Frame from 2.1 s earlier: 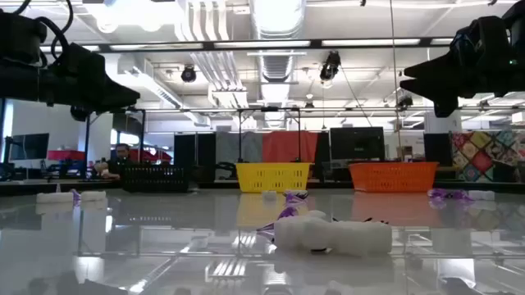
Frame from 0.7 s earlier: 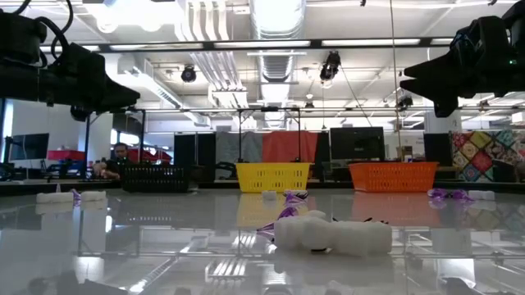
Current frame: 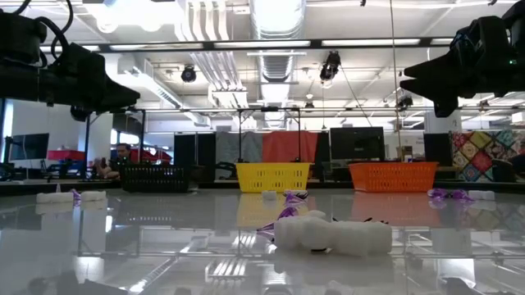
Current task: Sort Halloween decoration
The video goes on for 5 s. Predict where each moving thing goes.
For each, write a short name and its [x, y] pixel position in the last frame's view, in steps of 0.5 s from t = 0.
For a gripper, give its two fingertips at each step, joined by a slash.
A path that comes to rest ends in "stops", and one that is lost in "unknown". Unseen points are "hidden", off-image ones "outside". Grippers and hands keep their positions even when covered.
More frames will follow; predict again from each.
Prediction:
robot's left gripper: [136, 103]/[139, 99] [136, 103]/[139, 99] [136, 103]/[139, 98] [136, 103]/[139, 99] [136, 102]/[139, 97] [136, 101]/[139, 96] [135, 102]/[139, 95] [135, 101]/[138, 94] [135, 92]/[138, 84] [137, 71]/[139, 64] [142, 47]/[144, 38]

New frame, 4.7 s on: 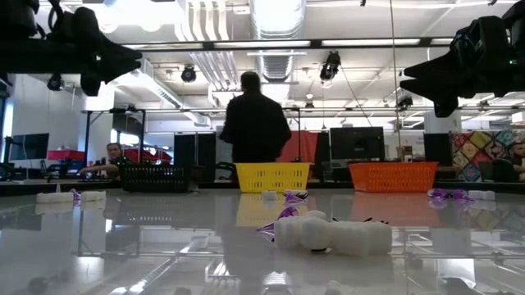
robot's left gripper: [141, 65]/[143, 58] [144, 47]/[145, 37] [140, 49]/[143, 39] [137, 62]/[141, 52] [137, 61]/[140, 51] [135, 54]/[138, 44] [117, 45]/[120, 35] [104, 43]/[107, 33] [90, 38]/[92, 28] [75, 34]/[75, 24] [70, 35]/[70, 24]
robot's right gripper: [401, 86]/[398, 96] [401, 87]/[398, 96] [398, 87]/[397, 98] [396, 90]/[397, 98] [396, 90]/[397, 98] [395, 85]/[397, 96] [384, 54]/[386, 67] [374, 48]/[379, 61] [409, 91]/[422, 98] [454, 120]/[471, 124] [475, 161]/[495, 160]

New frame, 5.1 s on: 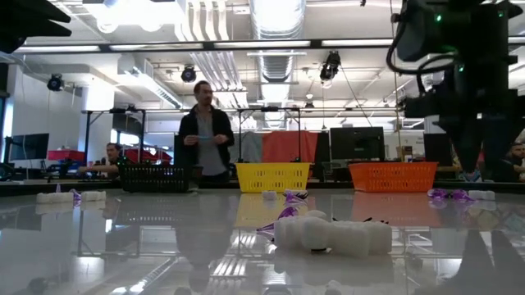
white plastic vampire teeth: [481, 195] [481, 195] [482, 196] [465, 170] [426, 144] [389, 170] [377, 192] stops
robot's left gripper: [70, 35]/[70, 24] [71, 34]/[70, 23] [70, 34]/[70, 23] [69, 36]/[69, 25] [68, 37]/[68, 26] [69, 38]/[69, 27] [69, 38]/[69, 27] [67, 35]/[68, 24] [60, 20]/[60, 8] [59, 20]/[59, 8] [53, 15]/[52, 3]
robot's right gripper: [474, 170]/[494, 168] [481, 198]/[502, 196] [493, 201]/[497, 200] [481, 170]/[482, 170] [419, 131]/[419, 131] [403, 137]/[403, 138] [380, 131]/[380, 131] [381, 148]/[382, 148] [366, 135]/[367, 135] [386, 132]/[390, 134] [382, 162]/[398, 165]

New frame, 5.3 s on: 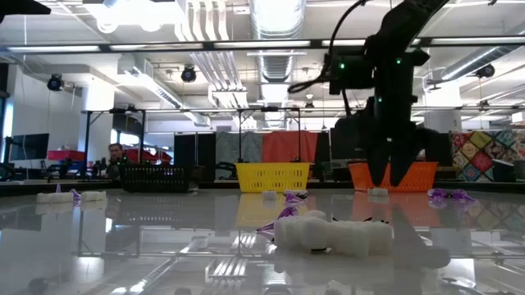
white plastic vampire teeth: [377, 192] [377, 192] [377, 184] [369, 178] [358, 190] stops
robot's right gripper: [380, 186]/[395, 186] [373, 199]/[386, 199] [381, 189]/[382, 189] [366, 138]/[366, 139] [372, 121]/[372, 121] [349, 134]/[356, 137] [342, 161]/[351, 166] [346, 175]/[358, 178] [358, 187]/[369, 188] [358, 196]/[370, 197] [365, 197]/[366, 197]

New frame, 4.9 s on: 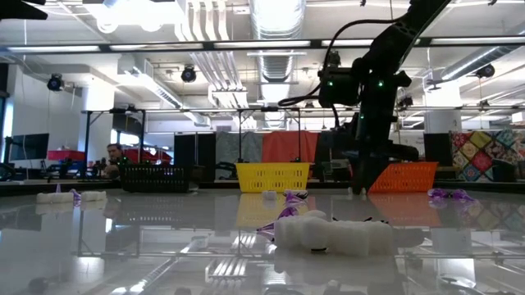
white plastic vampire teeth: [357, 191] [360, 177] [362, 138] [392, 139] [395, 149] hidden hidden hidden hidden hidden hidden
robot's left gripper: [46, 17]/[45, 5] [46, 17]/[45, 5] [46, 18]/[45, 6] [46, 18]/[45, 6] [46, 18]/[45, 6] [46, 18]/[45, 6] [52, 35]/[49, 22] [68, 37]/[63, 22] [86, 50]/[84, 42] [90, 96]/[90, 88] [82, 96]/[84, 87]
robot's right gripper: [365, 197]/[366, 197] [367, 179]/[367, 179] [364, 128]/[365, 128] [395, 141]/[396, 141] [396, 155]/[401, 155] [387, 143]/[400, 145] [363, 104]/[375, 111] [344, 83]/[356, 92] [346, 87]/[358, 96] stops

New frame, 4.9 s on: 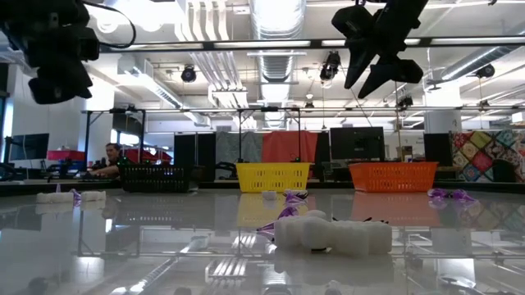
purple spider ring: [58, 192] [58, 192] [58, 192] [58, 192] [58, 192] [58, 192] [58, 192] hidden [66, 170] [86, 167] [118, 161]
robot's left gripper: [87, 96]/[88, 87] [72, 94]/[74, 88] [69, 117]/[69, 111] [63, 146]/[66, 141] [67, 164]/[70, 160] [59, 178]/[62, 176] [55, 188]/[59, 186] [56, 191]/[57, 191] [57, 181]/[57, 181] [104, 131]/[104, 131] [131, 125]/[132, 125]
robot's right gripper: [347, 88]/[358, 96] [346, 89]/[358, 97] [346, 89]/[358, 97] [347, 89]/[357, 97] [359, 95]/[368, 102] [363, 96]/[372, 103] stops

